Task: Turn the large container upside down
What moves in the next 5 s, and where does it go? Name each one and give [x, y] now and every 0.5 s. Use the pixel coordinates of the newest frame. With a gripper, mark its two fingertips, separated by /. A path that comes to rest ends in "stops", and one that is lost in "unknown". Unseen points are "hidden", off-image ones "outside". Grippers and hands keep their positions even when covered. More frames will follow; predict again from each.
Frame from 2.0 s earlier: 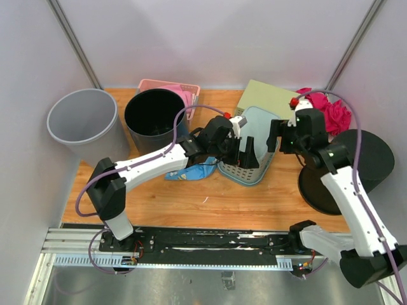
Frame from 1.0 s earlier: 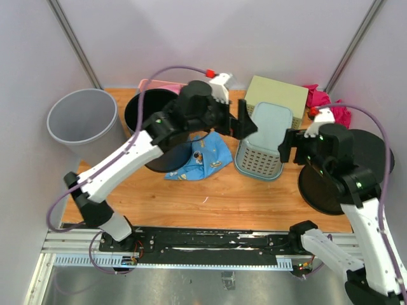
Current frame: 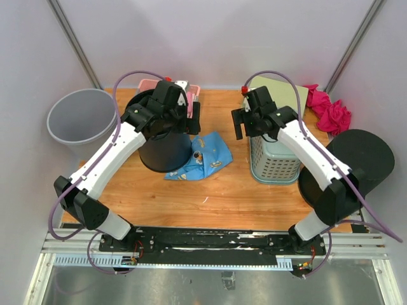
dark blue bin: [159, 130] [166, 136] [166, 141] [153, 158] [159, 160] [182, 159] [210, 154] [207, 154] [216, 152] [218, 152] [226, 158]
pale teal basket: [275, 146] [275, 146] [277, 146] [277, 146] [276, 146] [276, 146] [276, 146] [277, 146] [278, 146] [281, 146] [284, 146]
blue patterned cloth: [202, 159] [207, 160] [207, 161] [209, 150] [218, 139] [222, 135] stops
black bin: [347, 172] [347, 172] [347, 172] [348, 172] [348, 172] [347, 172] [347, 172] [347, 172] [348, 172] [350, 172] [357, 173]
robot's left gripper: [178, 127]/[200, 129] [190, 130]/[193, 130] [184, 130]/[184, 130] [169, 141]/[169, 141] [178, 147]/[178, 147] [207, 148]/[208, 148] [200, 135]/[200, 135] [184, 137]/[185, 137] [180, 155]/[180, 155] [166, 157]/[181, 156] [155, 136]/[174, 134]
robot's right gripper: [238, 135]/[259, 130] [236, 142]/[255, 138] [202, 170]/[217, 165] [203, 155]/[218, 152] [218, 125]/[236, 123] [247, 132]/[269, 130] [265, 143]/[289, 141] [243, 165]/[258, 166] [243, 164]/[248, 166] [247, 151]/[248, 151] [243, 160]/[244, 159]

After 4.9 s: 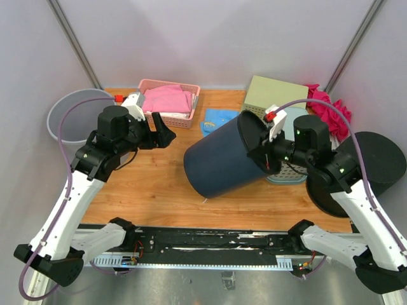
dark blue bin: [230, 154] [211, 171] [214, 170] [228, 173] [250, 182] stops
light grey bin: [88, 128] [88, 128] [88, 128] [88, 128] [88, 128] [90, 129] [116, 129] [158, 132] [175, 137] [186, 146] [186, 149]
robot's left gripper: [156, 135]/[175, 134] [153, 145]/[172, 142] [163, 155]/[180, 152] [193, 162]/[209, 163] [152, 120]/[175, 117] [103, 115]/[121, 109] [127, 116]/[128, 116] [156, 114]/[157, 114] [159, 126]/[159, 125] [155, 145]/[158, 143] [149, 149]/[155, 147]
robot's right gripper: [248, 153]/[249, 152] [218, 180]/[218, 180] [231, 200]/[236, 180] [248, 164]/[270, 143] [255, 153]/[281, 137] [252, 156]/[278, 140] [252, 157]/[278, 140] [248, 155]/[273, 139] [238, 144]/[262, 130] [204, 128]/[222, 122] [209, 126]/[227, 126]

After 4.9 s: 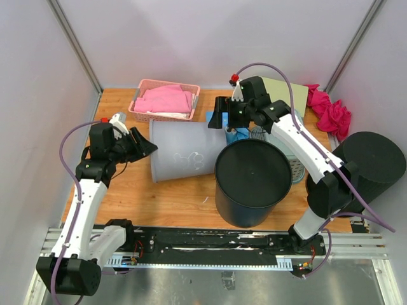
light grey bin: [188, 150] [179, 142] [177, 142] [177, 142] [175, 140] [179, 138] [185, 141] [183, 146] [170, 146] [152, 144] [143, 144]
robot's left gripper: [149, 150]/[156, 147] [149, 148]/[150, 147] [149, 149]/[150, 148] [149, 150]/[150, 150] [148, 151]/[149, 150] [147, 160]/[148, 160] [150, 170]/[156, 167] [134, 156]/[150, 150] [124, 125]/[143, 121] [124, 111]/[147, 108] [135, 110]/[160, 110]
robot's right gripper: [209, 126]/[227, 125] [203, 131]/[218, 133] [197, 131]/[208, 132] [211, 119]/[223, 122] [204, 120]/[210, 124] [201, 117]/[206, 116] [174, 147]/[178, 140] [169, 148]/[176, 139] [223, 120]/[240, 115] [165, 143]/[176, 138] [218, 106]/[240, 103]

